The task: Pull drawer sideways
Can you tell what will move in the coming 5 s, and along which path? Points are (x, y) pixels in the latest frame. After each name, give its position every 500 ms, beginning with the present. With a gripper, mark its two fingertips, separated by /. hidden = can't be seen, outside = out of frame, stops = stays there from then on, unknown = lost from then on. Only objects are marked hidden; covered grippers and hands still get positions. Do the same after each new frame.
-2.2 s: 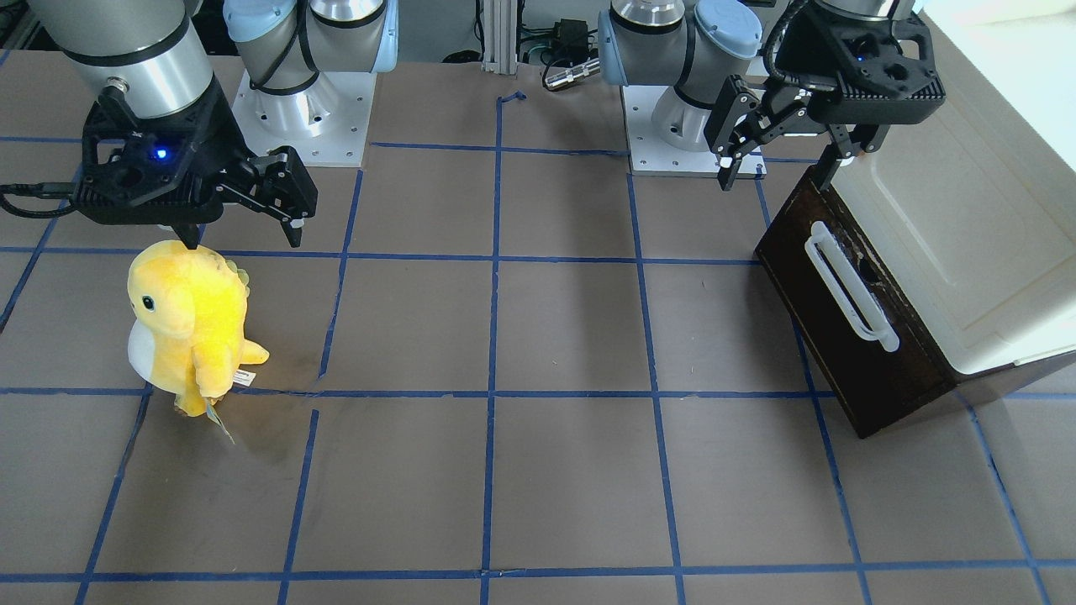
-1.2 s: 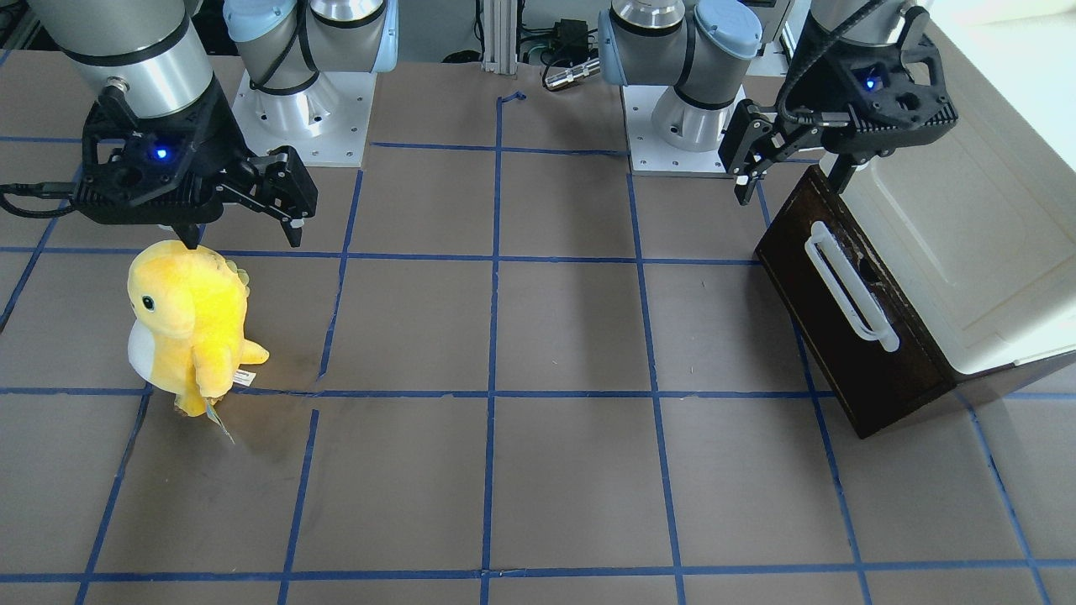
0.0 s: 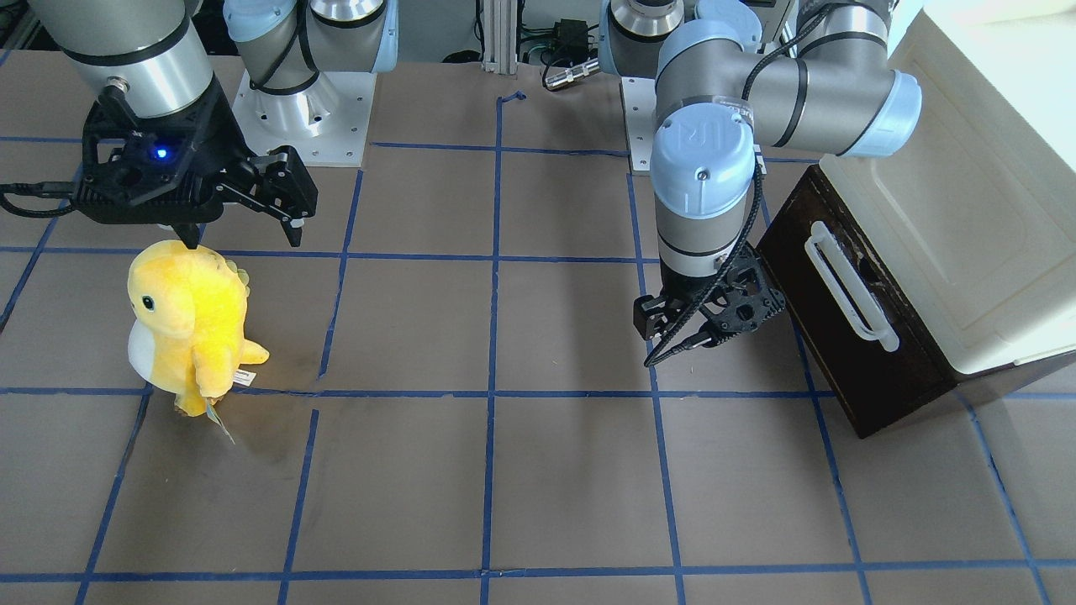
robot's left gripper: (723, 300)/(663, 333) (765, 296)/(708, 335) (789, 269)/(732, 306) (842, 258)/(785, 289) (850, 275)/(796, 298) (867, 282)/(818, 299) (863, 289)/(819, 304) (863, 288)/(824, 302) (866, 289)/(831, 300) stops

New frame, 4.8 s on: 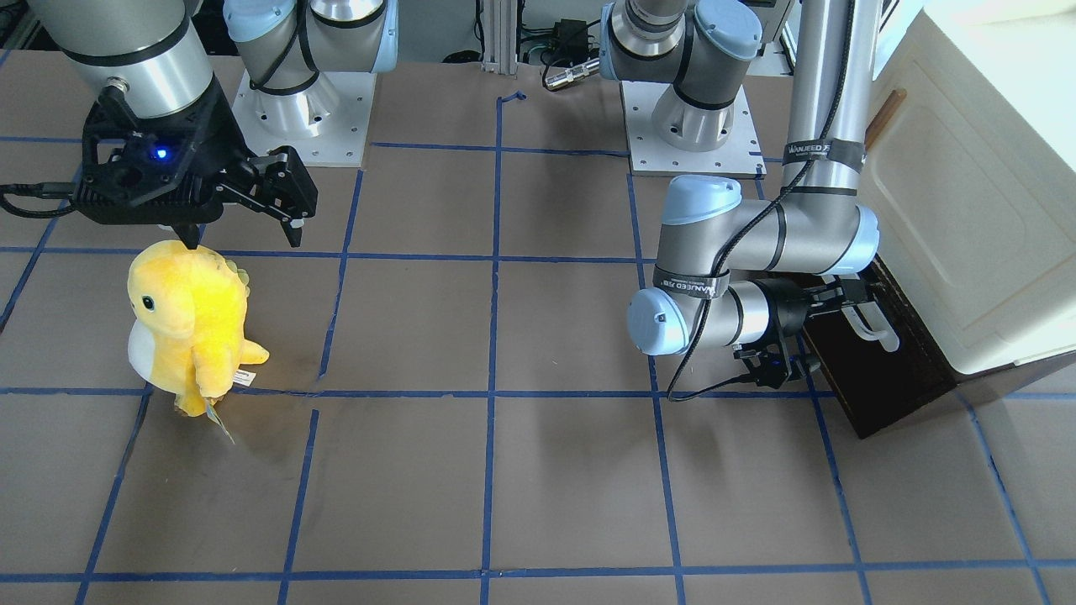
robot's left gripper: (869, 291)/(837, 301) (865, 291)/(839, 300) (863, 292)/(840, 299) (863, 292)/(840, 300) (861, 293)/(841, 299) (859, 294)/(843, 299) (858, 294)/(842, 299) (858, 295)/(842, 300) (856, 297)/(841, 302) (853, 300)/(839, 305) (846, 303)/(832, 307)

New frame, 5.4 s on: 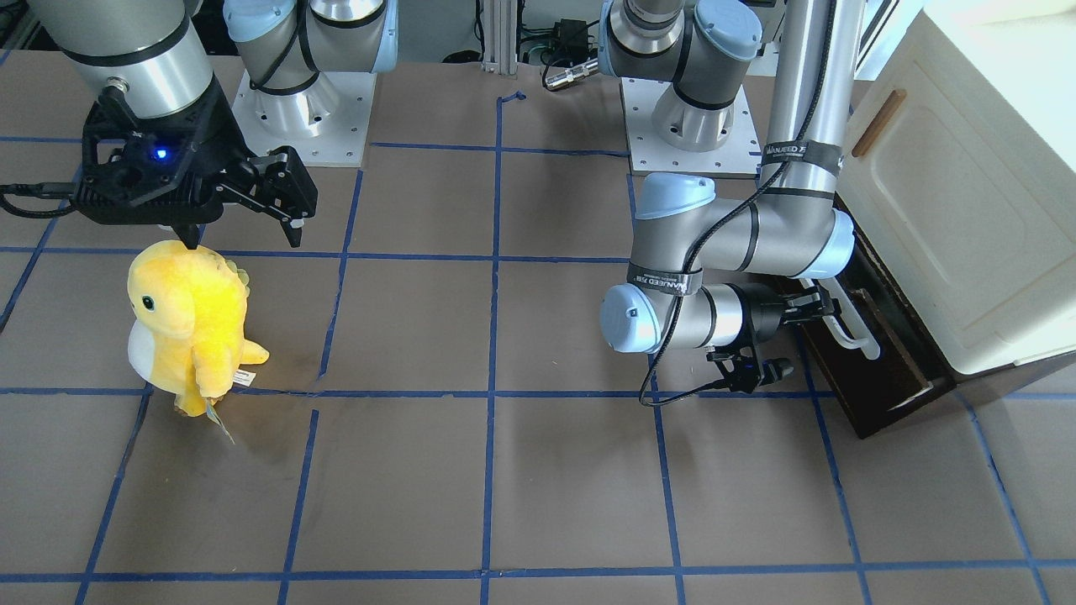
robot's left gripper: (837, 304)/(824, 309) (812, 307)/(798, 312) (792, 308)/(779, 313) (794, 308)/(779, 313) (804, 307)/(775, 314) (815, 301)/(774, 312) (816, 301)/(783, 310) (814, 303)/(792, 309) (813, 303)/(795, 308) stops

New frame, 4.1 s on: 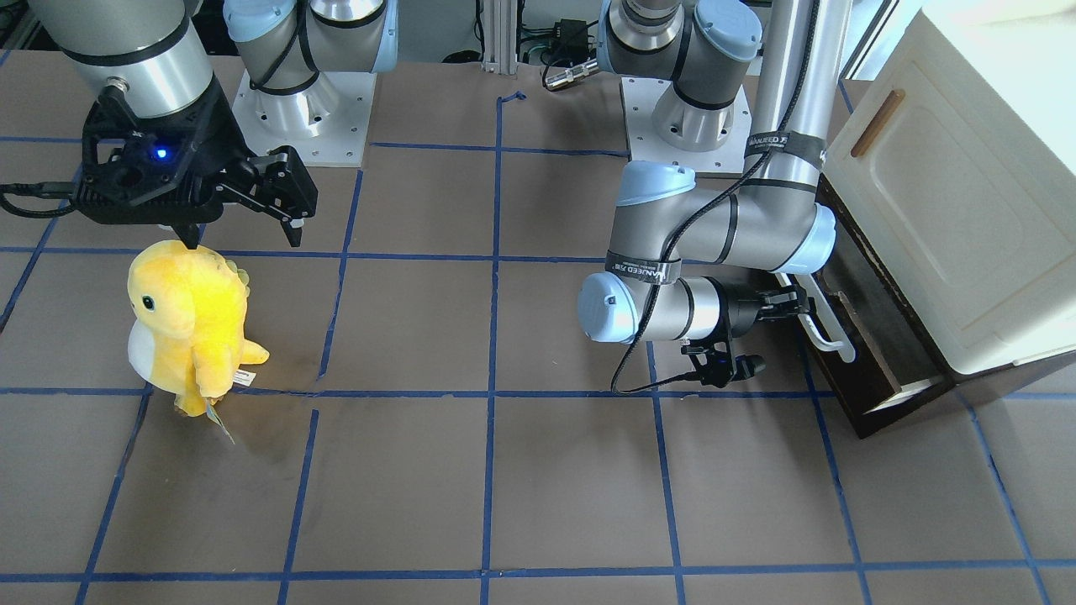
robot's left gripper: (812, 303)/(796, 308) (815, 303)/(801, 307) (815, 306)/(801, 310) (809, 306)/(795, 310) (802, 308)/(788, 312) (789, 311)/(775, 314) (790, 309)/(772, 313) (775, 314)/(726, 325) (745, 307)/(682, 316) (742, 248)/(670, 252) (754, 201)/(679, 193)

